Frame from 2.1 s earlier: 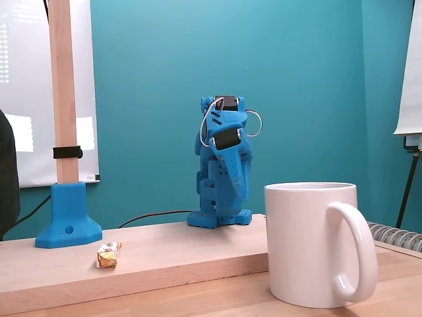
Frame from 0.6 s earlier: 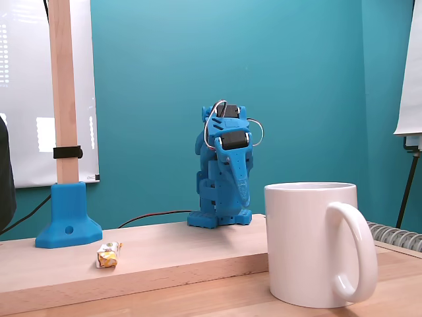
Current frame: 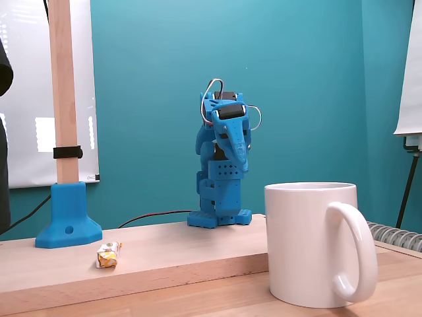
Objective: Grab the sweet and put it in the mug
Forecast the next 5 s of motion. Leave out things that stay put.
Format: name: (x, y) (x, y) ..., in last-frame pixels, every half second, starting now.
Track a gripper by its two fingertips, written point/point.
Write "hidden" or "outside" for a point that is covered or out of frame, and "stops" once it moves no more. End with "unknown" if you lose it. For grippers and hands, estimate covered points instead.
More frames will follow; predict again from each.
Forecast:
gripper: (243, 167)/(243, 166) (186, 168)/(186, 167) (131, 172)/(131, 171) (124, 161)/(124, 160) (111, 150)/(110, 149) (111, 197)/(110, 196) (80, 199)/(79, 198) (67, 230)/(66, 229) (116, 239)/(115, 239) (118, 239)/(117, 239) (100, 235)/(99, 235)

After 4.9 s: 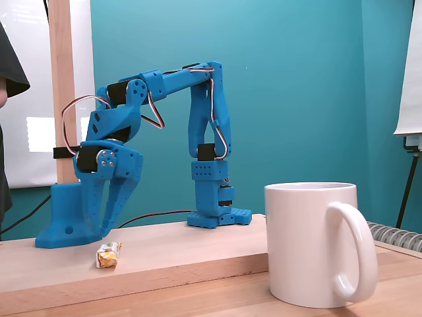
gripper: (101, 236)/(100, 236) (94, 231)/(92, 231) (96, 237)/(95, 237) (96, 237)/(95, 237) (96, 237)/(94, 237) (104, 239)/(102, 238) (107, 241)/(72, 238) (121, 244)/(86, 245) (130, 242)/(96, 246) (126, 247)/(92, 251) (107, 249)/(72, 252)

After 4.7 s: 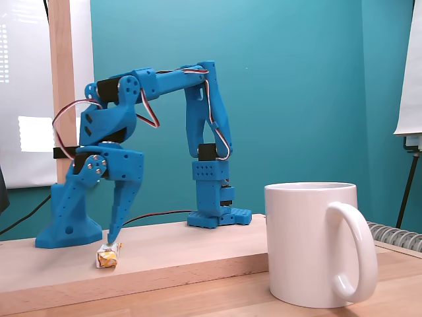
white and orange wrapped sweet: (109, 255) (110, 255) (110, 254) (110, 254) (111, 255) (111, 255) (111, 255) (111, 255) (111, 255) (119, 253) (131, 250)
gripper: (108, 246)/(72, 249) (118, 244)/(84, 251) (119, 244)/(86, 252) (144, 248)/(117, 257) (130, 247)/(100, 255) (115, 246)/(83, 254) (117, 246)/(84, 254) (117, 246)/(84, 254) (147, 256)/(121, 268) (132, 254)/(102, 265) (130, 253)/(123, 255)

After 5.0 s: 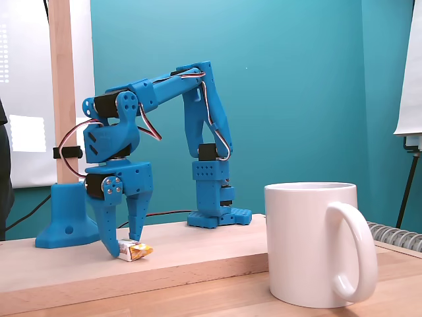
white and orange wrapped sweet: (131, 250) (109, 237) (124, 225) (204, 181) (260, 133) (266, 149) (283, 155) (282, 153) (276, 149) (288, 172) (305, 170)
gripper: (130, 253)/(123, 255) (130, 253)/(124, 255) (100, 227)/(93, 226) (213, 216)/(211, 214) (254, 148)/(254, 145) (268, 170)/(269, 168) (278, 169)/(279, 166) (279, 166)/(281, 164) (270, 158)/(271, 154) (296, 183)/(299, 182) (295, 183)/(298, 182)

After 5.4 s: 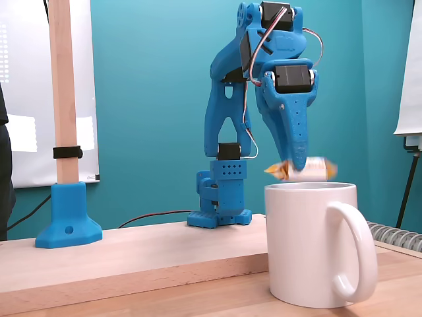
gripper: (299, 180)/(304, 177) (299, 180)/(322, 165) (252, 182)/(259, 168) (203, 194)/(202, 195) (218, 184)/(218, 184) (216, 170)/(216, 169) (216, 187)/(216, 186) (217, 217)/(217, 216) stops

